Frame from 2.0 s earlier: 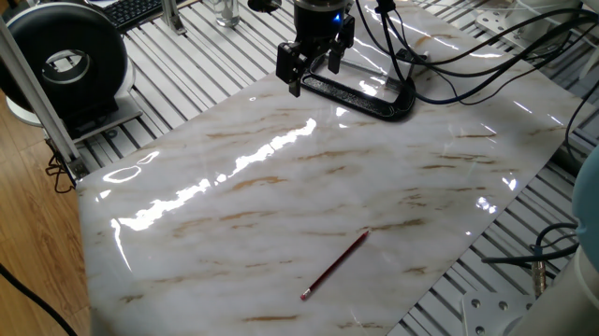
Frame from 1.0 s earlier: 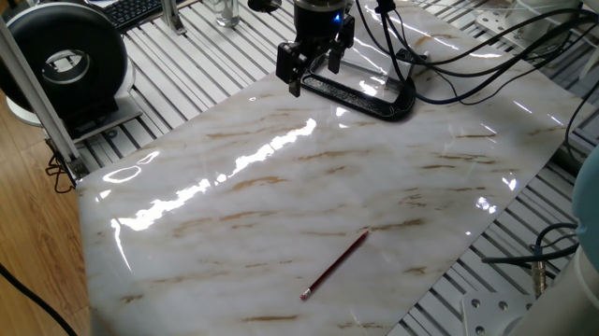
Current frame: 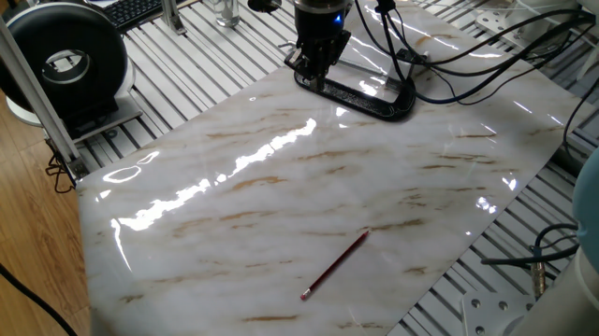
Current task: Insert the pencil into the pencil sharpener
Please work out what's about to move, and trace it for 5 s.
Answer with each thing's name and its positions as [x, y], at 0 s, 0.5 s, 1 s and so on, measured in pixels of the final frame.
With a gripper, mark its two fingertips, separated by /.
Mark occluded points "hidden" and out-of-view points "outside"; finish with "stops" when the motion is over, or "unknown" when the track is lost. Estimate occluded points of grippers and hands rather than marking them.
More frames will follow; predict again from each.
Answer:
gripper: [317, 89]/[317, 89] [316, 93]/[316, 93] [313, 98]/[314, 98] [313, 99]/[314, 99] [309, 97]/[310, 97] [310, 97]/[310, 97] [298, 88]/[298, 88] [296, 97]/[296, 97] [304, 116]/[304, 116] [313, 123]/[313, 123] [336, 134]/[337, 134]

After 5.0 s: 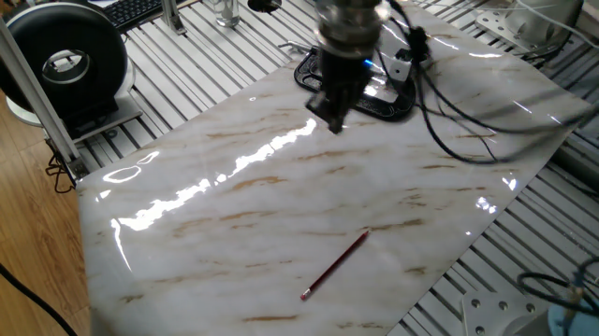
gripper: [334, 131]/[334, 131] [339, 160]/[339, 160] [337, 168]/[337, 167] [348, 169]/[349, 169] [353, 176]/[356, 172] [345, 189]/[353, 183] [330, 211]/[338, 204] [325, 223]/[326, 222] [326, 217]/[326, 217] [325, 223]/[329, 219] [323, 241]/[328, 235]

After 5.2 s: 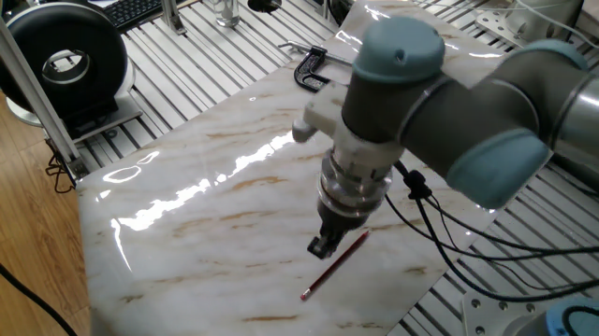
gripper: [324, 253]/[330, 245] [328, 262]/[332, 255] [325, 264]/[329, 247] [328, 257]/[326, 235] [323, 244]/[323, 244] [331, 251]/[331, 250] [330, 259]/[330, 243] [324, 259]/[317, 233] [331, 268]/[319, 242] [335, 270]/[320, 246] [336, 273]/[320, 251]

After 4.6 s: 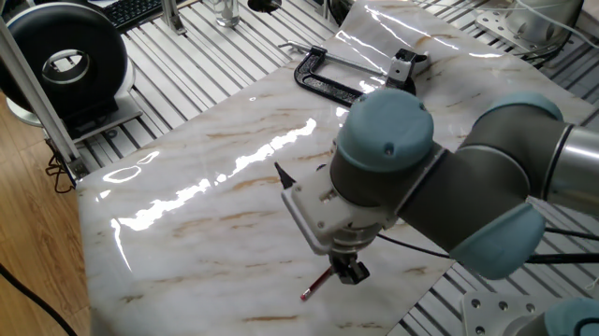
red pencil: [336, 264] [336, 264] [336, 264] [336, 264] [336, 264] [336, 264] [336, 264] [336, 264] [336, 263] [336, 262] [339, 238]
gripper: [335, 270]/[320, 246] [336, 274]/[320, 251] [340, 275]/[325, 253] [348, 292]/[330, 269] [346, 288]/[327, 266] [339, 279]/[320, 259] [333, 281]/[317, 262] [331, 283]/[316, 266] [326, 281]/[318, 272] [321, 273]/[320, 273] [323, 261]/[323, 260]

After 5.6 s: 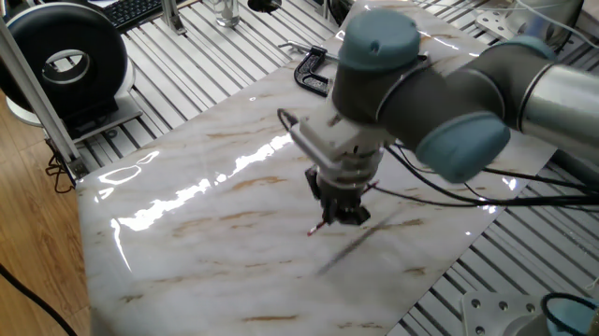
red pencil: [343, 208] [343, 196] [340, 183] [336, 172] [332, 162] [328, 153] [334, 182] [340, 186] [344, 186] [344, 175] [343, 158]
gripper: [330, 222]/[330, 222] [329, 207]/[328, 206] [326, 193]/[325, 193] [320, 157]/[320, 156] [322, 134]/[322, 134] [314, 165]/[313, 165] [321, 195]/[320, 194] [332, 200]/[332, 200] [335, 199]/[335, 198] [331, 195]/[331, 194] [323, 185]/[323, 184]

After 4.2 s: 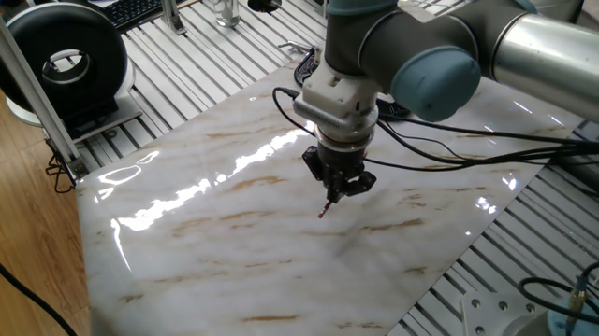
red pencil: [344, 186] [343, 168] [342, 151] [348, 128] [351, 115] [354, 107] [360, 98] [368, 92] [373, 90] [378, 90] [384, 91]
gripper: [335, 198]/[334, 198] [330, 192]/[329, 192] [325, 181]/[324, 180] [339, 145]/[339, 145] [348, 130]/[348, 130] [345, 123]/[345, 123] [354, 116]/[353, 116] [363, 105]/[362, 105] [369, 104]/[368, 104] [372, 105]/[372, 105] [377, 108]/[377, 108]

